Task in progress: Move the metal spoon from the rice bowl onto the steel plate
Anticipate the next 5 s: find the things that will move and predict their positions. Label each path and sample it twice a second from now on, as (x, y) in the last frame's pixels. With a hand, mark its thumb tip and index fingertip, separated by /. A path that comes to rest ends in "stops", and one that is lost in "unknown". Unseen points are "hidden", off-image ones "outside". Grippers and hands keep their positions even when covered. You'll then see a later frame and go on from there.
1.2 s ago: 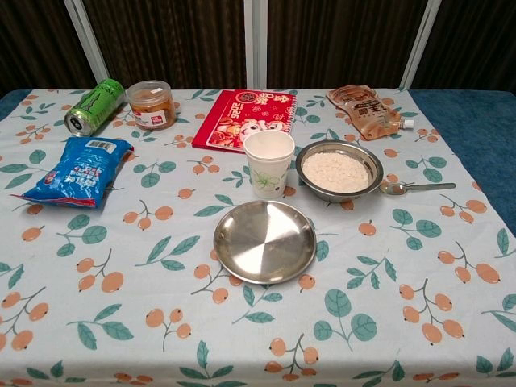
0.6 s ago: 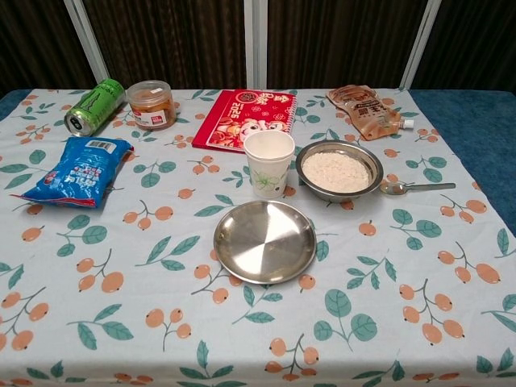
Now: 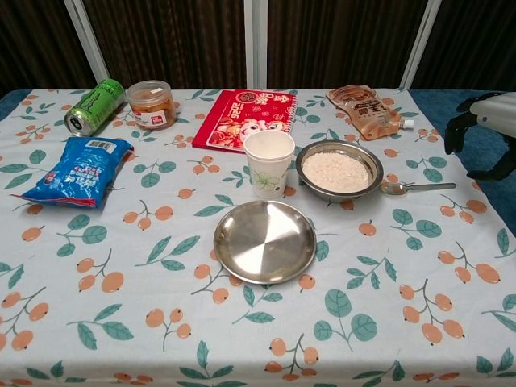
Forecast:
metal spoon: (417, 188) (417, 188) (417, 188) (417, 188) (421, 186) (428, 174) (423, 131) (375, 147) (364, 151) (367, 128) (336, 108)
five-fingered robot hand: (468, 174)/(448, 152) (449, 189)/(432, 173) (436, 189)/(424, 176) (431, 193)/(422, 183) (435, 187)/(428, 180) (442, 172)/(435, 166) (439, 128)/(431, 121) (392, 139)/(383, 135) (381, 142)/(372, 137) (383, 121)/(375, 115) (353, 100)/(345, 94)

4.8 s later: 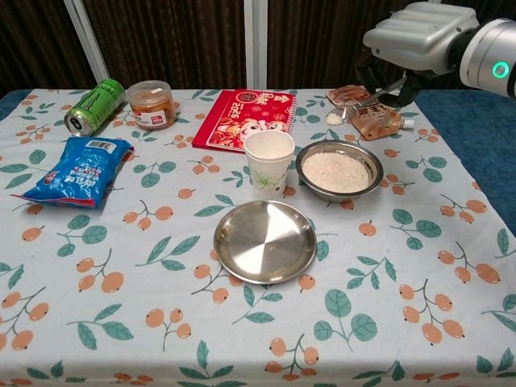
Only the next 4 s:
metal spoon: (364, 102) (294, 115) (270, 124) (275, 107) (264, 97) (263, 187) (266, 240) (261, 235) (261, 235)
five-fingered robot hand: (380, 98)/(372, 92) (313, 103)/(305, 98) (284, 95)/(271, 94) (285, 90)/(272, 89) (284, 76)/(269, 71) (284, 166)/(273, 162) (286, 212)/(265, 202) (290, 197)/(227, 161) outside

